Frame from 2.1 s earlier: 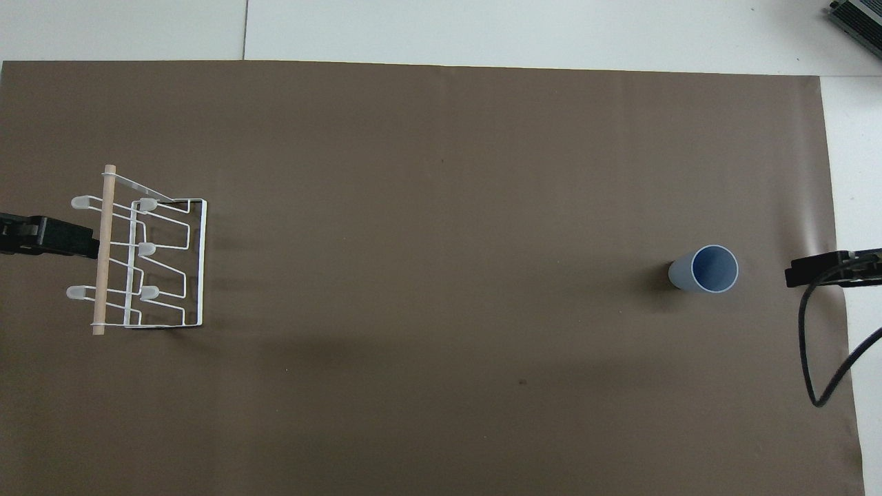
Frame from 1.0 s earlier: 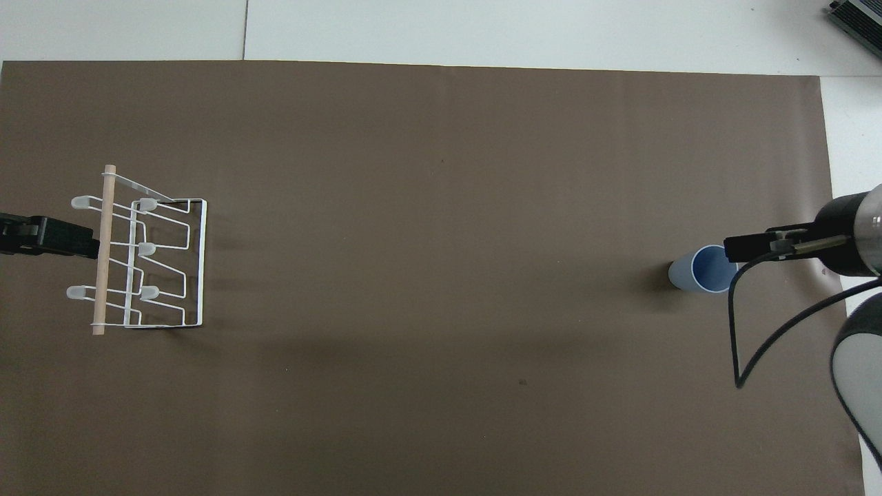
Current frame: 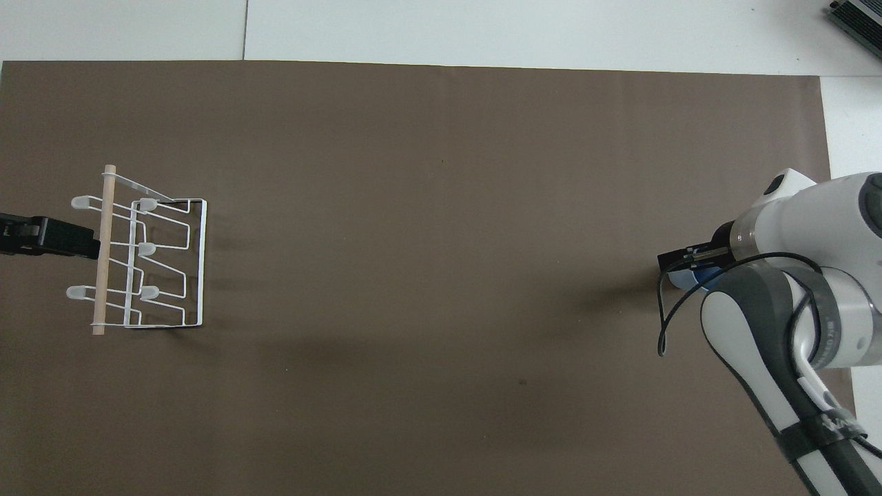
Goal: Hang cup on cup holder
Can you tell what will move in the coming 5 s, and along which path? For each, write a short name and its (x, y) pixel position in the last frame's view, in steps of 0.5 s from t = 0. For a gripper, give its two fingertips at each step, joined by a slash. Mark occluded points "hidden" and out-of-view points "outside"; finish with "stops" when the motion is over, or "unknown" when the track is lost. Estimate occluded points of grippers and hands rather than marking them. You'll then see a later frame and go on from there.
light blue cup: (704, 270) (704, 270) (704, 270) (703, 269) (699, 263) (701, 252) (704, 238) (652, 243) (516, 257) (363, 266) (282, 291)
robot's left gripper: (90, 249)/(12, 246) (91, 250)/(13, 247) (92, 251)/(14, 247) (91, 252)/(12, 248) (92, 252)/(14, 248) (93, 252)/(15, 249) (92, 257)/(13, 254) (111, 270)/(37, 284) (150, 258)/(104, 319) (177, 222)/(171, 304) (166, 196)/(171, 285)
robot's right gripper: (721, 254)/(667, 264) (712, 253)/(660, 262) (703, 264)/(657, 272) (680, 269)/(675, 270) (679, 269)/(676, 270) (682, 255)/(679, 255) (692, 245)/(688, 247) (650, 256)/(646, 258) (507, 271)/(504, 272) (330, 272)/(325, 273) (265, 295)/(260, 295)

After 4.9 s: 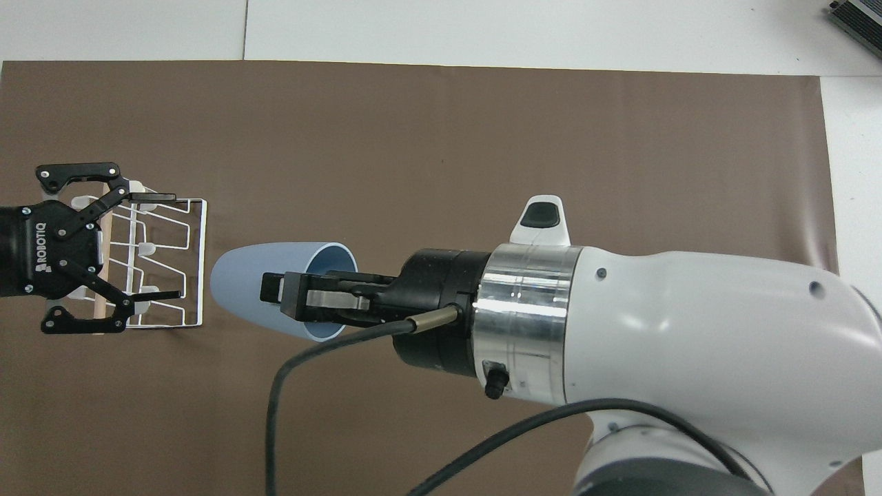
light blue cup: (283, 288) (279, 298) (279, 307) (284, 311) (284, 311) (285, 311) (288, 313) (289, 312) (288, 313) (284, 313) (255, 317)
robot's left gripper: (172, 200)/(176, 288) (157, 201)/(161, 295) (174, 215)/(174, 311) (220, 240)/(213, 337) (251, 266)/(243, 361) (271, 257)/(268, 351) (274, 256)/(272, 349) (279, 268)/(278, 338) (277, 269)/(276, 339) (261, 273)/(259, 339) (222, 265)/(215, 324)
robot's right gripper: (275, 289)/(270, 289) (261, 297)/(255, 297) (273, 305)/(268, 304) (276, 310)/(271, 309) (276, 310)/(271, 309) (276, 310)/(271, 309) (279, 311)/(274, 310) (281, 309)/(276, 308) (294, 313)/(267, 309) (333, 317)/(258, 308) (401, 300)/(326, 322)

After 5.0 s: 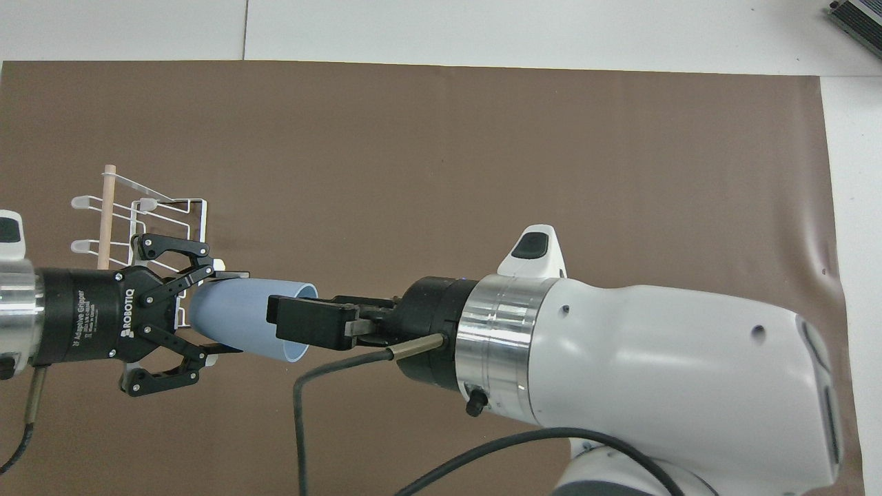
light blue cup: (254, 317) (197, 269) (158, 231) (131, 202) (122, 196) (124, 199) (130, 204) (145, 206) (161, 208) (170, 212) (170, 216)
robot's left gripper: (221, 263)/(214, 322) (173, 225)/(160, 280) (143, 185)/(115, 232) (106, 158)/(69, 198) (108, 159)/(72, 194) (111, 166)/(74, 200) (120, 168)/(85, 202) (128, 169)/(94, 203) (135, 170)/(99, 205) (137, 156)/(91, 198) (143, 146)/(101, 191)
robot's right gripper: (406, 299)/(330, 322) (544, 267)/(469, 292) (670, 280)/(591, 295) (760, 286)/(683, 292) (789, 304)/(713, 304) (804, 301)/(726, 300) (820, 301)/(742, 297) (820, 301)/(742, 297) (820, 301)/(742, 297) (821, 301)/(742, 297) (827, 301)/(749, 296)

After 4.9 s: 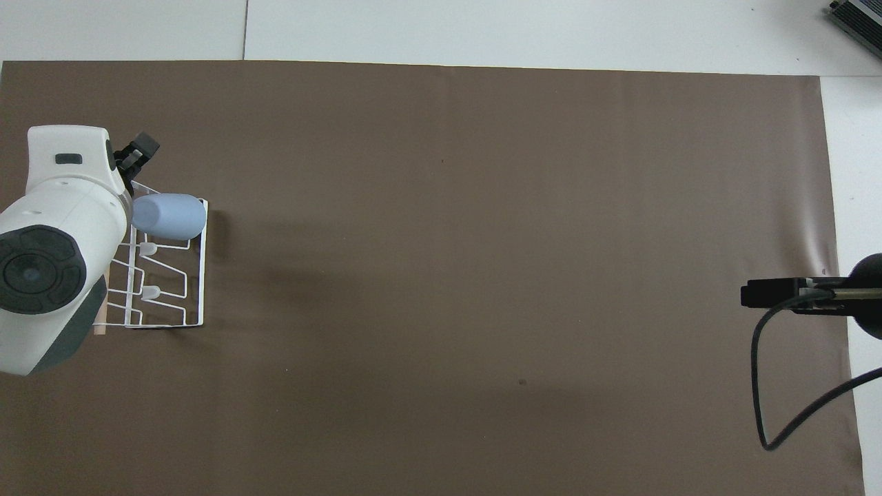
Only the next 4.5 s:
robot's left gripper: (139, 148)/(95, 192) (158, 140)/(113, 190) (150, 181)/(89, 221) (118, 235)/(41, 253) (86, 239)/outside (96, 239)/(12, 244) (89, 254)/(6, 253) (108, 243)/(30, 242) (113, 254)/(35, 251) (104, 254)/(25, 252)

